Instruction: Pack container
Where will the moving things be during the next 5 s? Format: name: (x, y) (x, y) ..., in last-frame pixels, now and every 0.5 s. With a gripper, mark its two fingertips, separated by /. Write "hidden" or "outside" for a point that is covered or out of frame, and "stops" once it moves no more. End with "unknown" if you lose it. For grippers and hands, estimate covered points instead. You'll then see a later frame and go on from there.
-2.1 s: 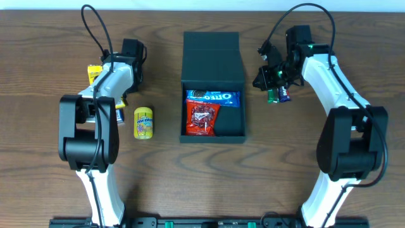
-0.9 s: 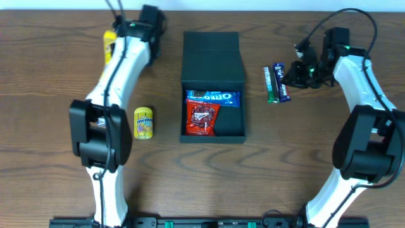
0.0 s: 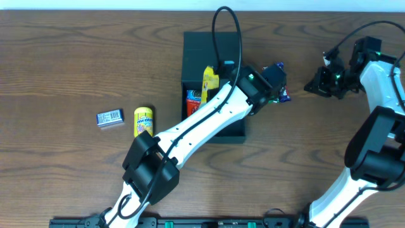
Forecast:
yellow snack bag: (211, 91) (203, 103) (199, 107) stops
robot's left gripper: (212, 101)/(213, 101) (202, 115)/(203, 114) (196, 114)/(197, 113) (180, 112)/(205, 108) (188, 91)/(216, 90) (193, 91)/(193, 90) (191, 109)/(192, 109) (191, 100)/(192, 100) (149, 78)/(157, 76) (141, 108)/(160, 105) (132, 124)/(151, 121)
robot's right gripper: (305, 88)/(305, 88) (305, 90)/(305, 90) (303, 90)/(303, 90) (297, 90)/(297, 90) (296, 89)/(296, 89) (297, 88)/(297, 88) (297, 88)/(297, 88) (297, 88)/(297, 88) (299, 83)/(299, 83) (300, 80)/(300, 80) (299, 83)/(299, 83)

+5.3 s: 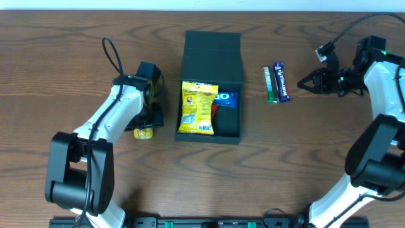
yellow Mentos bottle: (143, 123) (152, 119) (182, 92) (217, 82) (224, 107) (223, 114) (226, 122) stops
robot's left gripper: (135, 127)/(155, 125) (139, 126)/(154, 125) (147, 87)/(162, 86) (214, 89)/(229, 92) (215, 109)/(230, 112) (214, 113)/(230, 116) (205, 106)/(229, 110) (114, 86)/(138, 81) (102, 128)/(122, 115) (114, 135)/(119, 111) (109, 133)/(108, 109)
robot's right gripper: (299, 84)/(299, 84) (299, 84)/(299, 84) (300, 79)/(300, 79) (307, 74)/(307, 74) (313, 74)/(314, 75) (313, 75)/(314, 75) (313, 75)/(314, 76) (313, 75)/(314, 76) (313, 75)/(314, 75) (312, 77)/(314, 77) (312, 78)/(313, 79)

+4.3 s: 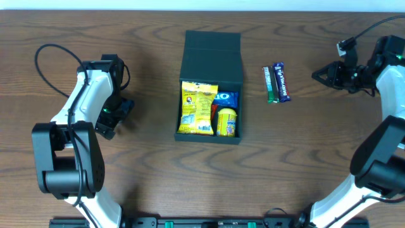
small blue tin with barcode: (110, 118) (110, 118) (110, 118) (110, 120) (110, 122) (108, 125) (107, 129) (107, 130) (107, 129) (107, 127) (109, 125)
robot's left gripper: (109, 138)/(122, 117) (115, 134)/(116, 110) (108, 130)/(106, 107) (110, 130)/(109, 113) (108, 124)/(109, 117) (107, 127)/(109, 121) (106, 131)/(109, 122) (101, 139)/(111, 119) (103, 143)/(114, 120) (104, 138)/(113, 116) (105, 134)/(113, 115)

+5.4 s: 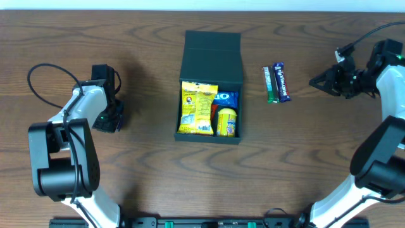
small blue tin with barcode: (109, 123) (111, 124) hidden hidden hidden hidden hidden (220, 116) (215, 117) stops
robot's left gripper: (108, 129)/(113, 120) (109, 131)/(114, 122) (126, 81)/(135, 75) (194, 86)/(204, 86) (212, 94)/(223, 96) (215, 109)/(225, 111) (220, 110)/(230, 112) (214, 110)/(241, 114) (222, 104)/(226, 105) (212, 110)/(212, 110) (209, 108)/(209, 108)

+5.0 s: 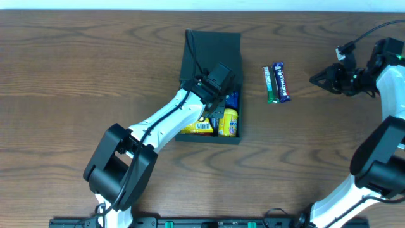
purple Dairy Milk bar: (282, 82) (282, 82) (282, 82) (282, 82) (282, 82) (282, 82) (282, 82) (282, 82) (282, 83) (283, 87) (273, 73)
robot's left gripper: (209, 108)/(209, 108) (210, 107)/(210, 107) (213, 105)/(213, 106) (214, 106)/(215, 106) (219, 94)/(219, 95) (184, 58)/(186, 58) (139, 58)/(170, 53) (140, 56)/(171, 52) stops
robot's right gripper: (311, 80)/(313, 81) (311, 80)/(313, 81) (311, 80)/(313, 81) (311, 80)/(313, 81) (311, 79)/(313, 80) (287, 78)/(293, 78) (279, 69)/(292, 69) (277, 75)/(289, 75) (278, 78)/(287, 78) (279, 83)/(285, 83) (273, 61)/(280, 61)

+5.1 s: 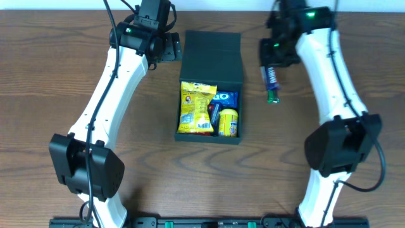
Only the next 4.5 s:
purple Dairy Milk bar: (270, 70) (226, 99) (223, 113) stops
green and white candy bar: (270, 84) hidden (270, 84) (270, 84) (270, 84) (270, 84) (270, 84) (270, 85) (270, 86) (271, 68)
robot's right gripper: (260, 65)/(267, 65) (221, 97)/(227, 97) (214, 111)/(228, 113) (220, 100)/(242, 103) (252, 70)/(274, 73) (264, 85)/(284, 86) (264, 101)/(279, 101) (264, 98)/(277, 98) (268, 100)/(274, 100) (266, 83)/(273, 84)

